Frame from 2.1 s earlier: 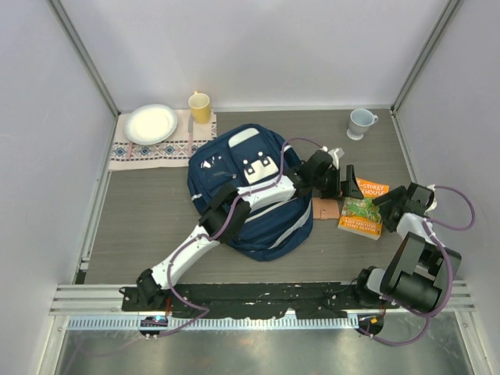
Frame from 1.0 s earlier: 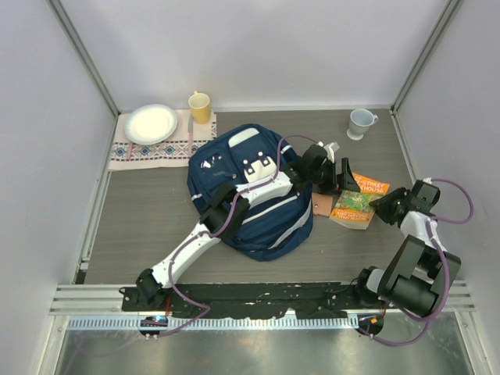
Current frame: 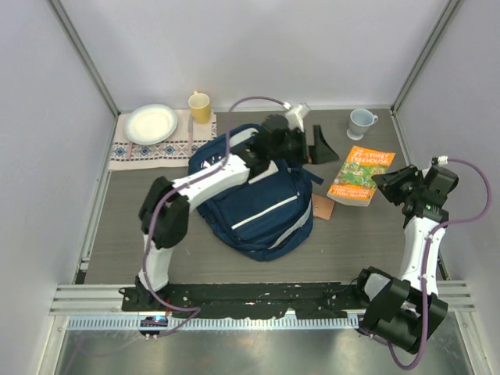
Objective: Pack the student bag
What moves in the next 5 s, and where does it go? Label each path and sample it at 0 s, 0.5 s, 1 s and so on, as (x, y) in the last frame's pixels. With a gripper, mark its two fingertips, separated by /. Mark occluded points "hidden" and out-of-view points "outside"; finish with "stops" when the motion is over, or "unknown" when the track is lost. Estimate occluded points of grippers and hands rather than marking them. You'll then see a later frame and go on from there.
orange paperback book: (361, 176) (314, 166) (297, 174) (295, 176) (276, 163) (261, 152) (265, 148) (265, 149) (271, 153) (298, 167) (333, 181)
robot's left gripper: (319, 158)/(339, 158) (279, 166)/(294, 163) (277, 160)/(290, 157) (282, 163)/(285, 162) (256, 162)/(260, 160) (246, 141)/(249, 139) (249, 137)/(250, 135) (251, 141)/(252, 139) (253, 142)/(254, 140) (248, 168)/(263, 165) (257, 205)/(276, 219)
robot's right gripper: (373, 178)/(375, 182) (324, 166)/(326, 168) (310, 172)/(312, 174) (307, 175)/(308, 176) (317, 168)/(331, 175) (294, 184)/(300, 194) (283, 173)/(285, 183) (280, 161)/(279, 171) (281, 162)/(281, 165) (312, 169)/(316, 172) (340, 189)/(344, 193)

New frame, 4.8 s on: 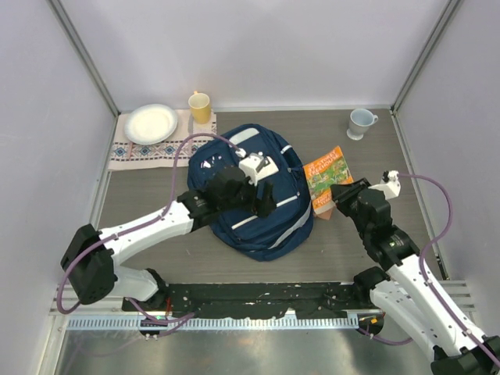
orange paperback book: (330, 180) (338, 181) (345, 181) (339, 185) (330, 190) (321, 195) (300, 201) (284, 198) hidden hidden hidden
robot's left gripper: (255, 195)/(275, 205) (262, 216)/(278, 235) (265, 215)/(275, 227) (272, 218)/(272, 218) (272, 192)/(272, 192) (266, 178)/(266, 178) (267, 176)/(268, 177) stops
robot's right gripper: (333, 187)/(337, 191) (350, 187)/(354, 191) (348, 190)/(352, 195) (349, 191)/(354, 196) (358, 194)/(363, 198) (330, 203)/(334, 207) (302, 204)/(304, 208) (289, 192)/(291, 196) (271, 190)/(273, 193) (259, 175)/(262, 178) (262, 179)/(271, 188)

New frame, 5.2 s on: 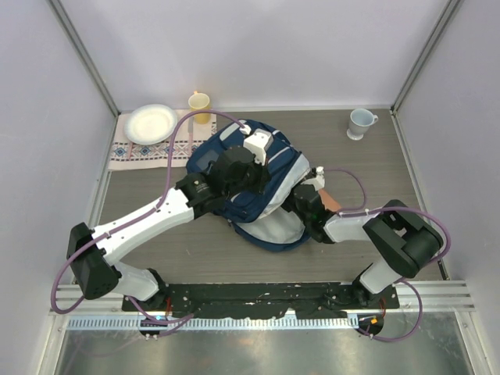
robot's left gripper: (271, 177)/(271, 177) (270, 177)/(270, 177) (270, 177)/(271, 178) (270, 180)/(270, 180) (269, 182)/(270, 183) (268, 185)/(269, 185) (269, 187)/(270, 187) (279, 204)/(279, 204) (272, 212)/(272, 212) (264, 213)/(264, 213) (271, 211)/(271, 211)
robot's right gripper: (265, 184)/(275, 193) (274, 191)/(275, 192) (264, 182)/(268, 186) (284, 190)/(294, 197) (301, 211)/(318, 220) (309, 214)/(310, 215) (318, 213)/(319, 213) stops

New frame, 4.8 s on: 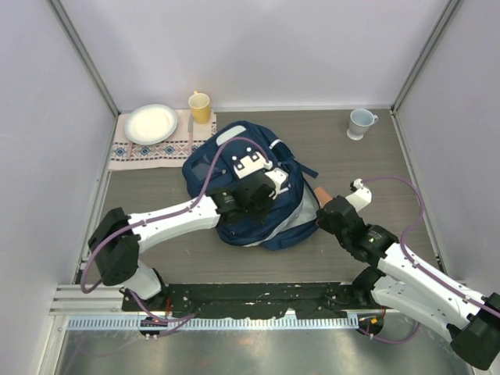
navy blue backpack: (250, 186) (253, 186) (254, 186) (254, 186) (253, 186) (253, 186) (249, 188) (246, 190) (241, 195) (244, 197) (247, 196)
robot's left gripper: (264, 213)/(264, 213) (279, 202)/(279, 203) (281, 205)/(281, 205) (260, 194)/(282, 202) (220, 203)/(248, 206) (184, 210)/(209, 201) (196, 206)/(213, 192) (203, 197)/(203, 196) (195, 217)/(196, 217) (204, 229)/(209, 224) (204, 232)/(217, 220)
robot's right gripper: (320, 212)/(320, 213) (319, 213)/(319, 214) (317, 213)/(321, 216) (313, 210)/(328, 219) (300, 216)/(317, 226) (299, 216)/(318, 227) (299, 215)/(318, 226) (299, 215)/(319, 225) (281, 190)/(300, 198) (279, 173)/(298, 180) (299, 164)/(320, 170)

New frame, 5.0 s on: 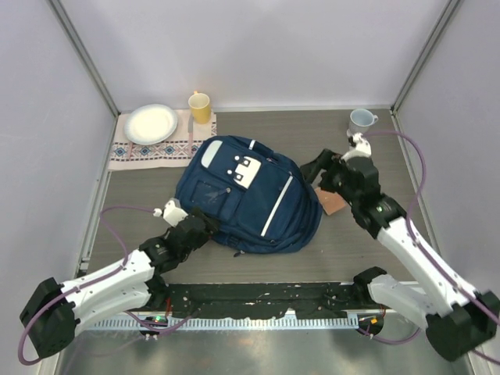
navy blue backpack: (248, 195) (248, 194) (255, 190) stops
robot's left gripper: (205, 232)/(218, 221) (217, 223)/(218, 222) (221, 217)/(221, 216) (221, 215)/(222, 215) stops
robot's right gripper: (301, 168)/(321, 174) (281, 235)/(296, 234) (250, 252)/(266, 247) (240, 255)/(252, 252) (240, 246)/(252, 244) (243, 248)/(255, 245) (247, 244)/(258, 243) (249, 238)/(258, 238) (250, 238)/(255, 237) (249, 239)/(253, 239) (245, 242)/(254, 242)

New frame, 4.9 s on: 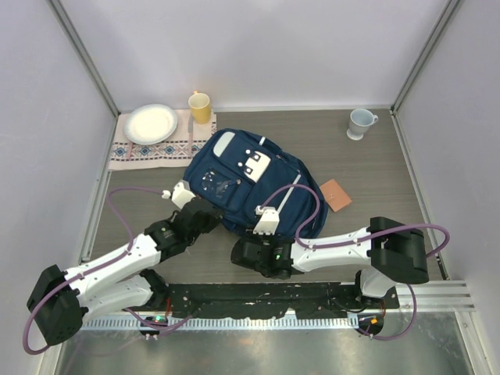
navy blue backpack: (255, 187) (255, 187) (255, 186) (253, 187) (246, 189) (241, 191) stops
robot's left gripper: (222, 212)/(222, 212) (222, 212)/(223, 211) (223, 210)/(224, 209) (220, 212)/(220, 211) (213, 214)/(214, 214) (193, 222)/(205, 211) (197, 216)/(218, 204) (231, 245)/(251, 234) (244, 247)/(259, 232) (244, 250)/(257, 235) (247, 241)/(247, 241)
robot's right gripper: (245, 242)/(254, 242) (249, 240)/(255, 240) (252, 235)/(255, 235) (259, 237)/(261, 236) (271, 248)/(273, 248) (276, 255)/(277, 254) (277, 250)/(278, 250) (277, 246)/(279, 245) stops

